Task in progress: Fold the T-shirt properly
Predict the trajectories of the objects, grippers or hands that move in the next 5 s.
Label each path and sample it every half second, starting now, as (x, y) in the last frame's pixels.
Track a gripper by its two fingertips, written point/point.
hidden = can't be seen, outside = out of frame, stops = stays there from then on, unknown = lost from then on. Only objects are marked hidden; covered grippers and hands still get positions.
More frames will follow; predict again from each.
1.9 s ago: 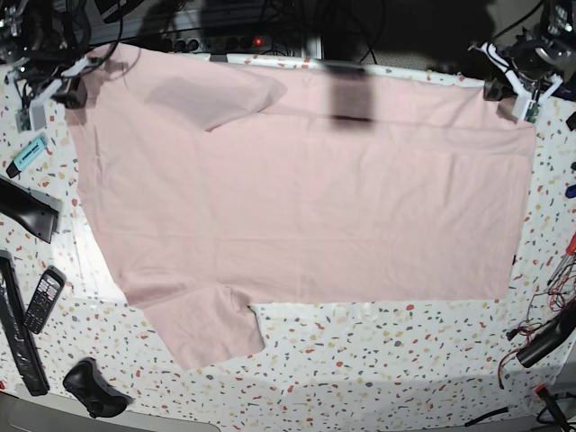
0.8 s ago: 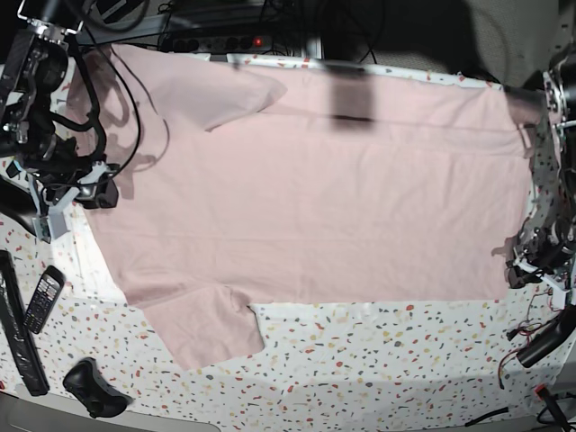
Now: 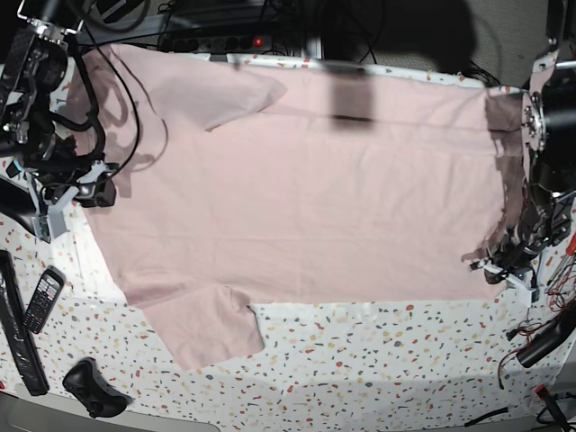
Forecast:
pink T-shirt: (290, 193) (290, 193) (290, 193) (291, 194) (295, 198) (299, 199) (300, 180) (297, 164) (296, 161) stops
robot's left gripper: (480, 277)/(479, 277) (485, 276)/(484, 276) (485, 274)/(484, 275) (485, 274)/(484, 274) (486, 285)/(486, 285) (514, 294)/(513, 294) (528, 264)/(527, 264) (522, 236)/(521, 236) (520, 211)/(520, 211) (536, 223)/(518, 221) (541, 245)/(522, 242)
robot's right gripper: (109, 215)/(96, 218) (101, 294)/(89, 295) (107, 307)/(89, 305) (113, 273)/(98, 271) (118, 280)/(117, 280) (130, 284)/(129, 284) (87, 259)/(86, 259) (80, 210)/(80, 210) (81, 189)/(81, 189) (84, 228)/(68, 227) (137, 293)/(123, 293)

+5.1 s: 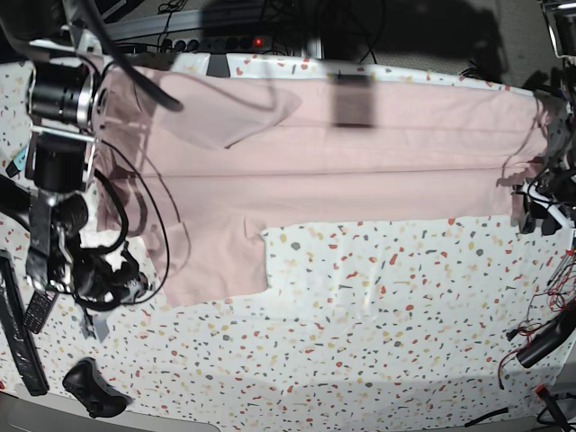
pink T-shirt: (295, 159) (295, 159) (295, 159) (295, 159) (295, 159) (295, 159) (296, 159) (300, 159) (305, 155) stops
robot's right gripper: (143, 298)/(128, 298) (156, 277)/(142, 276) (165, 275)/(165, 275) (173, 293)/(173, 293) (180, 305)/(164, 307) (172, 277)/(156, 278) (182, 272)/(182, 272) (194, 271)/(194, 272) (221, 239)/(221, 239) (237, 190)/(236, 190) (255, 148)/(255, 149)

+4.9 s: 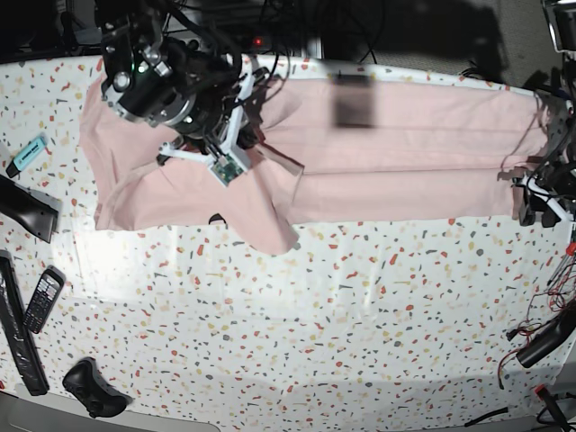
pink T-shirt: (308, 152) (308, 151) (308, 151) (308, 151) (308, 151) (308, 151) (308, 151) (308, 152) (308, 154) (294, 155) (270, 155)
robot's left gripper: (540, 236)/(521, 234) (540, 236)/(521, 234) (540, 236)/(521, 234) (548, 236)/(529, 236) (573, 175)/(558, 178) (550, 173)/(538, 177) (534, 175)/(522, 180) (517, 181)/(507, 185) (522, 193)/(520, 193) (510, 220)/(509, 220) (388, 203)/(387, 202)
robot's right gripper: (254, 156)/(254, 157) (252, 137)/(251, 138) (273, 116)/(262, 129) (218, 163)/(204, 174) (185, 174)/(171, 183) (172, 173)/(158, 182) (166, 175)/(152, 183) stops

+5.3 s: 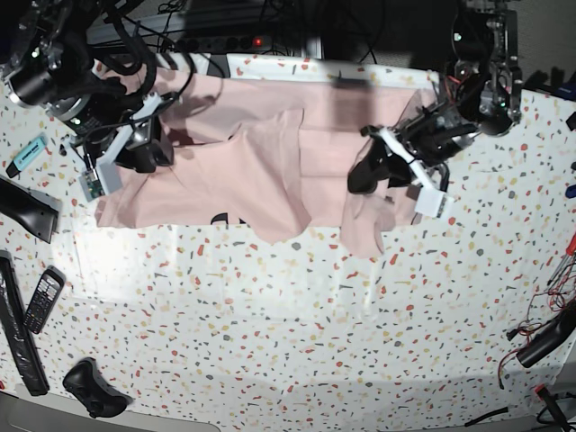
robot's left gripper: (352, 200)/(351, 200) (317, 213)/(297, 198) (386, 176)/(363, 161) (394, 164)/(371, 151) (339, 152)/(338, 151) (264, 128)/(249, 108) (326, 183)/(308, 166) (414, 206)/(395, 193) stops
robot's right gripper: (167, 174)/(152, 183) (167, 174)/(152, 183) (166, 171)/(152, 179) (166, 170)/(151, 178) (166, 170)/(151, 178) (166, 170)/(151, 178) (134, 177)/(119, 184) (61, 180)/(43, 184) (68, 187)/(48, 185) (116, 167)/(95, 169) (141, 167)/(134, 168)

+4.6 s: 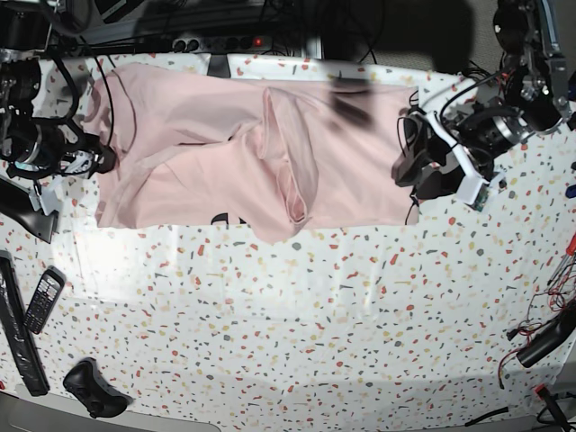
pink T-shirt: (252, 152) (254, 150) (239, 146) (259, 151) (281, 154) (307, 150) (310, 151) (315, 152) (318, 153) stops
robot's left gripper: (414, 205)/(395, 192) (414, 205)/(395, 192) (418, 202)/(399, 189) (417, 186)/(398, 173) (414, 152)/(395, 139) (402, 135)/(385, 125) (402, 135)/(385, 125) (434, 159)/(415, 150) (473, 192)/(466, 189) (339, 130)/(339, 130) (377, 128)/(377, 128)
robot's right gripper: (120, 166)/(99, 169) (142, 166)/(141, 167) (100, 181)/(100, 182) (145, 229)/(144, 230) (304, 195)/(303, 196) (396, 205)/(395, 206) (402, 222)/(401, 223) (447, 226)/(433, 242) (341, 283)/(340, 283) (274, 242)/(273, 243) (277, 243)/(277, 243)

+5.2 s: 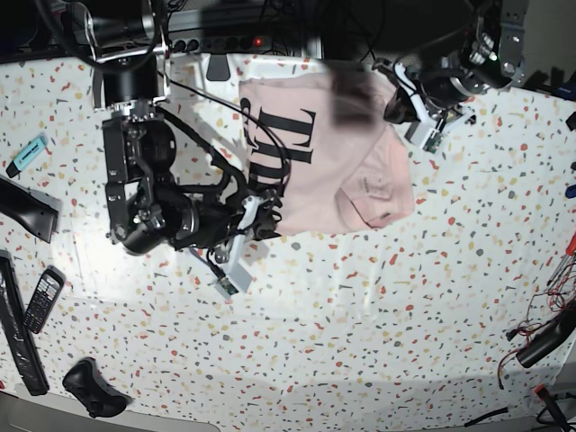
pink T-shirt: (324, 155) (311, 157) (319, 160) (328, 164) (334, 170) (327, 187) (322, 202) (323, 202) stops
robot's left gripper: (390, 120)/(390, 120) (390, 164)/(390, 164) (404, 225)/(404, 225) (407, 226)/(407, 226) (374, 134)/(374, 134) (384, 178)/(384, 178) (397, 214)/(397, 214) (404, 213)/(404, 213) (383, 163)/(383, 163) (388, 165)/(388, 165) (422, 149)/(422, 149)
robot's right gripper: (274, 242)/(274, 243) (242, 185)/(241, 186) (279, 165)/(278, 165) (249, 256)/(249, 256) (253, 227)/(253, 227) (251, 191)/(251, 191) (257, 176)/(257, 176) (250, 241)/(250, 241) (260, 197)/(259, 197) (248, 204)/(247, 204) (190, 169)/(189, 169)

